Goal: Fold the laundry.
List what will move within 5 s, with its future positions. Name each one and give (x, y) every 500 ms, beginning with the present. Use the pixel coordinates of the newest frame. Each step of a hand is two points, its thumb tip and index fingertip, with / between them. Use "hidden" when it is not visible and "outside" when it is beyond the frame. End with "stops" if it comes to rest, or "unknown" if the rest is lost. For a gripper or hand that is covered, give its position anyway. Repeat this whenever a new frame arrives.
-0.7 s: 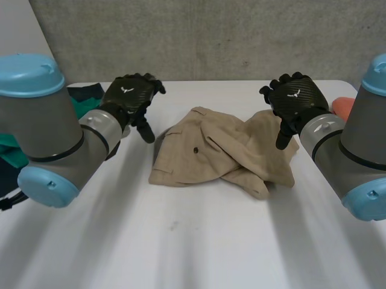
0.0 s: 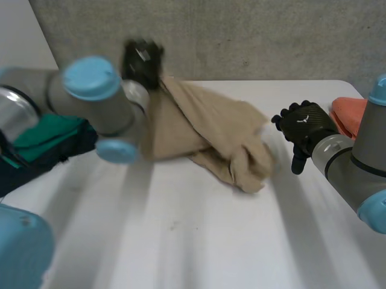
khaki shorts: (205, 131) (210, 145) (216, 158) (221, 168) (226, 163) (217, 112) (204, 86) (192, 126) (181, 167) (179, 155) (175, 123)
left robot hand: (160, 84)/(163, 75) (132, 104)/(136, 78) (104, 124)/(108, 81) (93, 146)/(98, 90) (145, 173)/(155, 123) outside outside outside (99, 225)/(115, 189) (96, 177)/(105, 155) (73, 73)/(72, 58)
right robot hand: (296, 172)/(273, 120) (247, 164)/(228, 122) (197, 157)/(184, 124) (167, 147)/(156, 122) (210, 127)/(199, 108) outside outside outside (271, 214)/(244, 168) (273, 169)/(254, 145) (307, 90)/(296, 75)

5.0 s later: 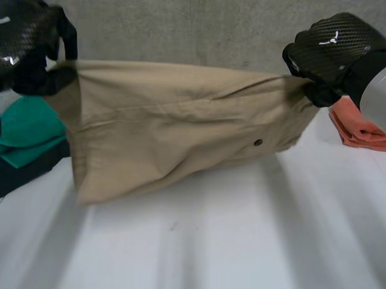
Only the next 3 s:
khaki shorts: (175, 123) (184, 131) (192, 139) (197, 143) (197, 143) (201, 163) (207, 195)
left robot hand: (73, 73)/(72, 58) (98, 113)/(102, 90) (122, 153)/(132, 123) (123, 186)/(134, 160) (124, 194)/(134, 174) (119, 221)/(133, 203) (103, 271)/(123, 253)
right robot hand: (307, 90)/(296, 75) (288, 126)/(275, 108) (268, 163)/(254, 141) (267, 179)/(251, 154) (271, 181)/(255, 154) (283, 200)/(264, 178) (304, 233)/(279, 217)

